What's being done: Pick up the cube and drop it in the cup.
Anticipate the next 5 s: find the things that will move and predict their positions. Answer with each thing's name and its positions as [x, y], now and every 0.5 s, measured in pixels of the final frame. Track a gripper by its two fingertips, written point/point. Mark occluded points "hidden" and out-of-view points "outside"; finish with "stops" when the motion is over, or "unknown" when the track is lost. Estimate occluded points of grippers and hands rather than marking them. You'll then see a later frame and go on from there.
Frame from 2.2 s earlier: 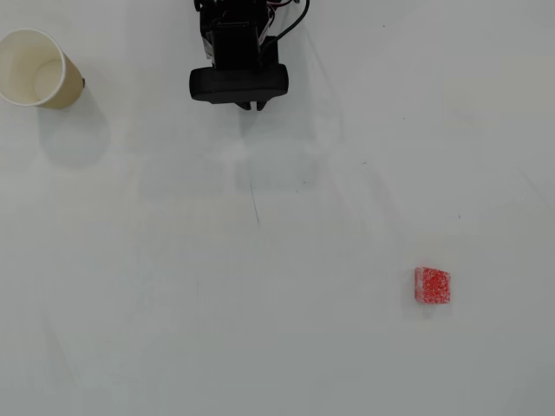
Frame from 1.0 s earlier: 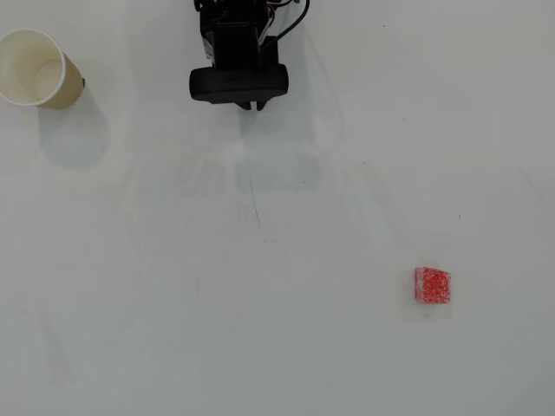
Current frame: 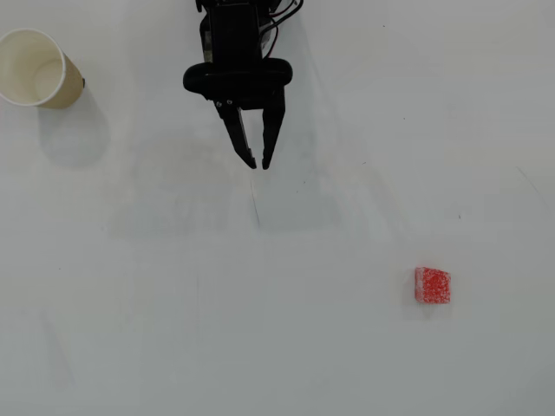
gripper: [262, 173]/[257, 173] [292, 170]/[286, 171] [325, 159]/[320, 161] [348, 145]/[343, 148] [355, 149]/[326, 166] [362, 157]/[325, 178] [402, 171]/[361, 200] [431, 193]/[387, 226] [450, 222]/[407, 254] [438, 239]/[393, 269] [447, 249]/[402, 280]

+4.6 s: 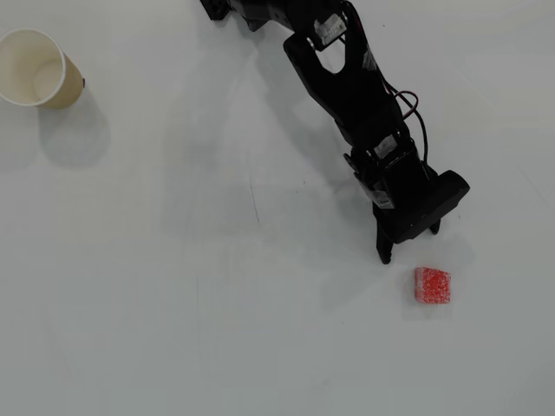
red speckled cube: [433, 285] [433, 285] [433, 285] [433, 285] [433, 285] [433, 285] [432, 285] [430, 288] [428, 289] [428, 289] [424, 294]
gripper: [439, 240]/[395, 270] [449, 252]/[404, 282] [463, 266]/[417, 297] [449, 276]/[403, 305] [448, 276]/[402, 304] [451, 281]/[405, 309] [455, 286]/[409, 314] [450, 293]/[403, 320] [448, 293]/[401, 320] [443, 288]/[397, 314] [439, 291]/[392, 317]

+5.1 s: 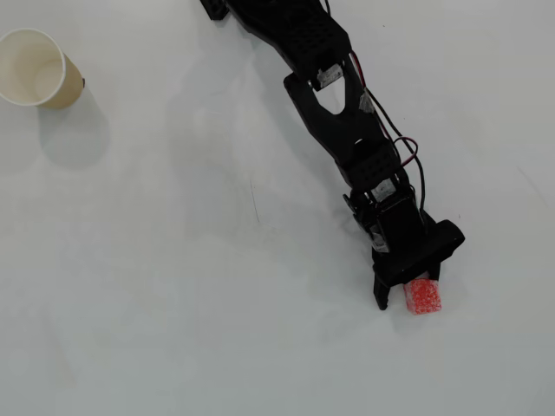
red speckled cube: [422, 295] [422, 295] [422, 295] [422, 295] [422, 295] [428, 294] [428, 295] [434, 280] [432, 263] [409, 226] [321, 208]
gripper: [437, 292]/[390, 318] [441, 296]/[393, 322] [444, 301]/[396, 327] [445, 303]/[398, 329] [446, 304]/[407, 326] [446, 305]/[424, 317] [446, 305]/[425, 317] [451, 288]/[430, 301] [457, 277]/[434, 291] [440, 237]/[414, 252] [351, 229]/[321, 239]

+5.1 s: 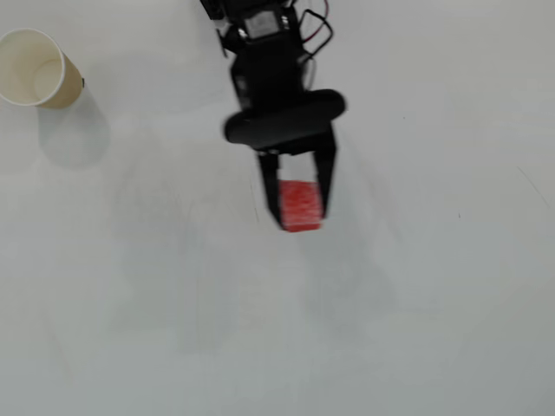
red speckled cube: [300, 205] [175, 164] [72, 114] [21, 58] [18, 48] [15, 54] [10, 59] [20, 60] [18, 57] [13, 59] [21, 67]
gripper: [326, 231]/[295, 238] [173, 219]/[142, 210] [72, 152]/[48, 133] [9, 87]/outside [17, 77]/[5, 53] [15, 82]/[4, 59] [5, 87]/outside [31, 85]/[21, 65] [26, 82]/[17, 61] [18, 80]/[9, 59] [38, 92]/[28, 73]

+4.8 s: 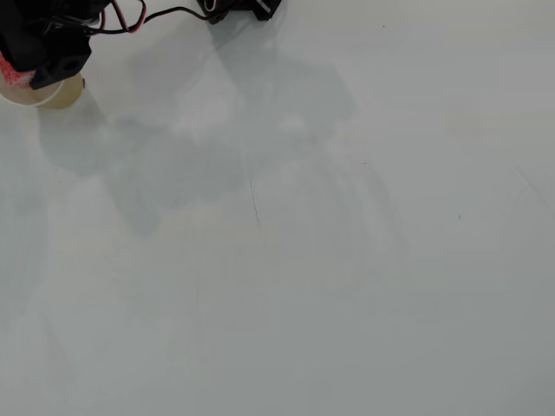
red speckled cube: [17, 65] [27, 70] [48, 74] [48, 74] [48, 74] hidden [48, 74] stops
gripper: [26, 90]/[16, 69] [38, 92]/[28, 73] [29, 94]/[4, 44] [26, 92]/outside [24, 95]/[1, 51] [38, 100]/[37, 100] [86, 156]/[86, 156] [212, 182]/[212, 182] [284, 153]/[284, 153] [286, 116]/[286, 116] [283, 107]/[283, 107]

